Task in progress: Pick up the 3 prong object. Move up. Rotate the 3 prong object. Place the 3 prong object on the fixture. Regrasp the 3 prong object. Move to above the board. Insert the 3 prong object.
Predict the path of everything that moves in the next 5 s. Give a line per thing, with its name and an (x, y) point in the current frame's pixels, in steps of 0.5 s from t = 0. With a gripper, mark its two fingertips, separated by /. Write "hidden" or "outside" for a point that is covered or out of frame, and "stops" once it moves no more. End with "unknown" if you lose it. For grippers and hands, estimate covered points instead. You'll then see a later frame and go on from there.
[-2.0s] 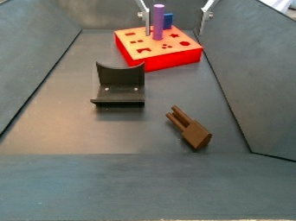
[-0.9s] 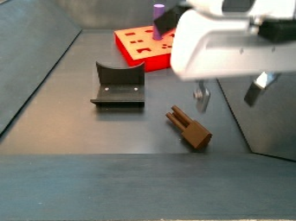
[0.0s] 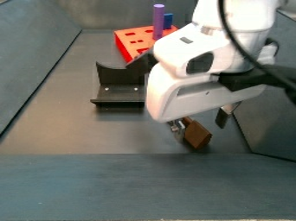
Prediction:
brown 3 prong object: (191, 129) (191, 129) (188, 131) (188, 127) (188, 123) (189, 108) (190, 85) (189, 63) (190, 59) (193, 60) (195, 60)
gripper: (181, 138)/(216, 126) (173, 147)/(203, 132) (179, 145)/(197, 135) (182, 139)/(195, 132) (181, 136)/(194, 129) (182, 125)/(197, 118) (183, 101)/(197, 95) (183, 72)/(196, 67) (181, 70)/(198, 69) (181, 69)/(199, 70) (181, 67)/(199, 72)

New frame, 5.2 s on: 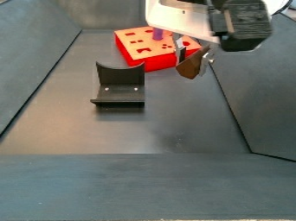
brown 3 prong object: (196, 60) (197, 62) (200, 63) (202, 64) (201, 66) (200, 66) (200, 66) (195, 66) (193, 74) (190, 86) (186, 97)
gripper: (182, 67)/(198, 72) (184, 66)/(196, 74) (186, 65)/(194, 74) (189, 65)/(191, 74) (192, 66)/(188, 74) (194, 66)/(185, 73) (197, 68)/(183, 72) (198, 69)/(181, 70) (198, 75)/(181, 76) (194, 95)/(178, 95) (197, 107)/(169, 107)

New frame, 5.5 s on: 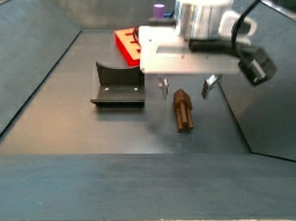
gripper: (201, 96)/(167, 96) (207, 76)/(169, 76) (206, 70)/(172, 76) (202, 68)/(176, 80) (196, 66)/(182, 83) (190, 65)/(189, 84) (184, 64)/(196, 85) (178, 65)/(202, 84) (174, 67)/(207, 81) (171, 69)/(209, 78) (170, 72)/(209, 75)

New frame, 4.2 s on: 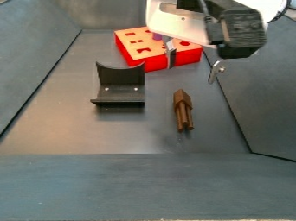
brown 3 prong object: (183, 109) (183, 109) (183, 109) (183, 109) (183, 109) (184, 108) (187, 96) (190, 76) (194, 52) (192, 38) (179, 36)
gripper: (172, 68)/(208, 80) (170, 71)/(209, 77) (170, 73)/(209, 74) (170, 85)/(206, 86) (168, 101)/(202, 102) (175, 107)/(190, 107) (177, 94)/(193, 95) (178, 79)/(195, 80) (182, 56)/(201, 57) (183, 37)/(203, 38) (166, 40)/(184, 40)

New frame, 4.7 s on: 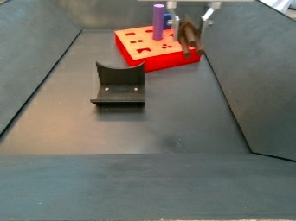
brown 3 prong object: (190, 35) (171, 37) (153, 39) (139, 32) (125, 25) (117, 29) (118, 48) (118, 67) (118, 76) stops
gripper: (178, 39)/(196, 39) (159, 40)/(176, 40) (145, 41)/(162, 41) (126, 26)/(144, 27) (112, 21)/(130, 23) (109, 20)/(127, 21) (112, 42)/(128, 41) (112, 69)/(127, 68) (112, 71)/(127, 70) (100, 59)/(134, 60) (94, 33)/(132, 34)

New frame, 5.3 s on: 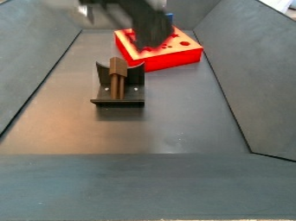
brown 3 prong object: (118, 77) (118, 77) (118, 77) (118, 77) (118, 77) (118, 77) (118, 77) (118, 77) (118, 77) (119, 77) (111, 63)
gripper: (94, 18)/(133, 19) (97, 6)/(135, 5) (97, 9)/(135, 6) (97, 10)/(136, 7) (97, 9)/(138, 6) (97, 7)/(138, 5) (96, 6)/(138, 3) (102, 35)/(140, 32) (105, 59)/(140, 57) (105, 75)/(138, 73) (106, 63)/(122, 63)

